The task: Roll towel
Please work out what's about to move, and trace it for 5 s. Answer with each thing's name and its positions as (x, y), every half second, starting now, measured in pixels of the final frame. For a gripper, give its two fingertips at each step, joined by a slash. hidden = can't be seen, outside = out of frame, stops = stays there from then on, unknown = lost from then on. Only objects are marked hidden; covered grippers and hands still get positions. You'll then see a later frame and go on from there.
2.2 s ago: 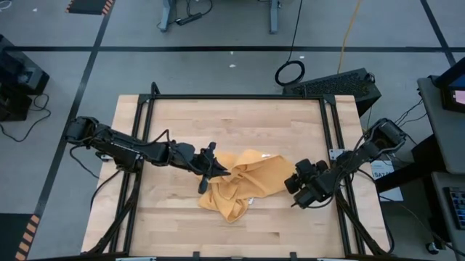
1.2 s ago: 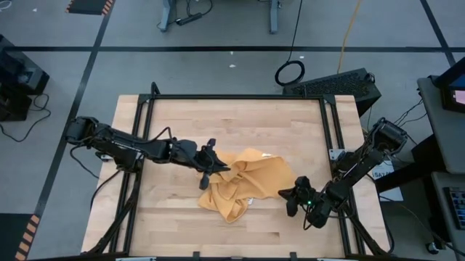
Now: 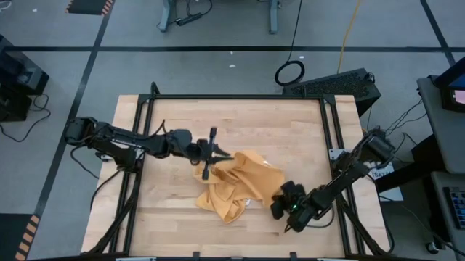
robot's left gripper: (235, 155)/(235, 156) (234, 163)/(234, 164) (236, 169)/(236, 170) (236, 169)/(236, 170) (236, 168)/(236, 169) (236, 168)/(236, 169) (238, 172)/(238, 173) (248, 188)/(248, 188) (263, 201)/(262, 201) (261, 201)/(258, 211) (250, 207)/(247, 219)
robot's right gripper: (274, 200)/(274, 199) (277, 198)/(278, 198) (288, 207)/(293, 203) (285, 217)/(288, 207) (288, 208)/(291, 199) (287, 207)/(288, 204) (282, 206)/(282, 206) (268, 206)/(269, 206) (266, 202)/(266, 202) (268, 205)/(268, 205) (269, 208)/(269, 208)

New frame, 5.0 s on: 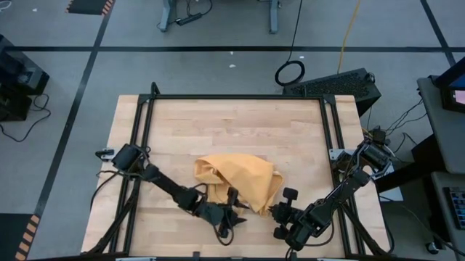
orange towel: (238, 186) (238, 186) (238, 186) (237, 186) (237, 190) (237, 193) stops
robot's left gripper: (250, 207)/(247, 219) (255, 206)/(250, 216) (255, 201)/(251, 210) (256, 200)/(253, 204) (255, 208)/(255, 209) (258, 209)/(258, 209) (258, 207)/(258, 207) (258, 208)/(258, 208) (262, 211)/(262, 212) stops
robot's right gripper: (269, 208)/(269, 208) (268, 209)/(268, 208) (269, 208)/(269, 208) (268, 210)/(268, 210) (264, 217)/(264, 217) (265, 221)/(265, 220) (266, 219)/(264, 213) (265, 214)/(264, 207) (265, 216)/(266, 208) (266, 217)/(266, 209) (267, 221)/(266, 212)

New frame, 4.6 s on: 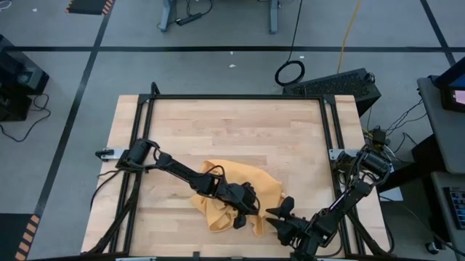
robot's left gripper: (259, 214)/(259, 215) (259, 213)/(259, 214) (259, 213)/(259, 214) (259, 213)/(259, 213) (258, 212)/(258, 213) (257, 212)/(257, 213) (257, 210)/(257, 211) (257, 210)/(257, 211) (251, 206)/(251, 207) (251, 203)/(251, 204) (255, 208)/(255, 209)
robot's right gripper: (266, 218)/(266, 210) (267, 221)/(266, 213) (267, 230)/(267, 220) (259, 241)/(259, 231) (260, 234)/(261, 224) (270, 236)/(272, 226) (255, 233)/(257, 226) (263, 233)/(264, 229) (276, 226)/(277, 222) (289, 224)/(290, 222) (298, 222)/(299, 220)

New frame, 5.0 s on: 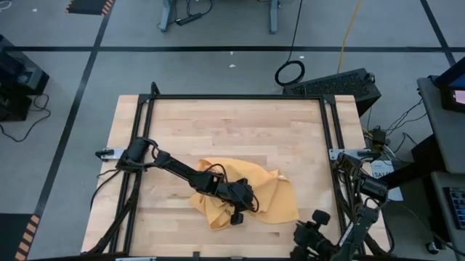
orange towel: (243, 194) (240, 192) (236, 194) (235, 194) (235, 194) (235, 198) (235, 202) stops
robot's left gripper: (255, 208)/(255, 209) (239, 194)/(239, 195) (254, 189)/(254, 189) (260, 212)/(260, 212) (253, 201)/(253, 201) (253, 209)/(253, 210) (255, 207)/(255, 208) (252, 207)/(252, 207) (255, 203)/(255, 203) stops
robot's right gripper: (298, 222)/(299, 220) (276, 225)/(277, 223) (267, 238)/(268, 236) (279, 235)/(279, 232) (260, 216)/(261, 214) (276, 217)/(278, 214) (263, 212)/(270, 202) (270, 197)/(271, 196) (281, 209)/(281, 209) (270, 211)/(275, 204) (275, 207)/(279, 202)

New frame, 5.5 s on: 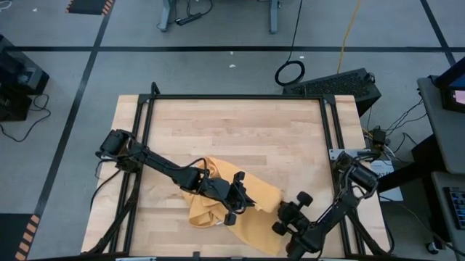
orange towel: (235, 202) (239, 204) (242, 205) (243, 201) (236, 182) (231, 179) (232, 184) stops
robot's left gripper: (256, 205)/(256, 205) (251, 213)/(251, 213) (251, 225)/(251, 225) (249, 199)/(249, 199) (237, 170)/(237, 170) (236, 167)/(236, 168) (235, 201)/(235, 201) (242, 196)/(242, 196) stops
robot's right gripper: (280, 200)/(280, 200) (295, 200)/(295, 200) (300, 200)/(300, 200) (299, 194)/(299, 194) (281, 189)/(281, 189) (270, 205)/(270, 205) (276, 202)/(277, 200) (273, 226)/(277, 216) (271, 215)/(275, 207) (272, 220)/(275, 214) (269, 208)/(269, 207)

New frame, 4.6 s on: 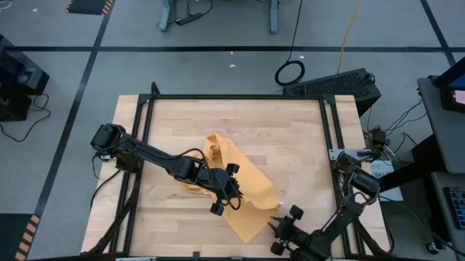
orange towel: (232, 185) (235, 187) (237, 188) (236, 191) (236, 191) (237, 192) (238, 195) (236, 193) (232, 187) (230, 179) (228, 171)
robot's left gripper: (243, 196)/(243, 196) (243, 199)/(243, 199) (243, 202)/(242, 203) (249, 201)/(249, 202) (249, 202)/(249, 202) (246, 203)/(246, 203) (251, 203)/(251, 203) (252, 176)/(252, 176) (250, 160)/(250, 160) (234, 132)/(234, 133) (236, 121)/(236, 121)
robot's right gripper: (268, 221)/(270, 216) (273, 205)/(273, 204) (289, 202)/(289, 202) (287, 207)/(288, 206) (282, 202)/(289, 196) (292, 200)/(293, 199) (297, 209)/(300, 206) (265, 218)/(267, 215) (250, 195)/(250, 195) (245, 169)/(245, 168) (256, 188)/(256, 188)

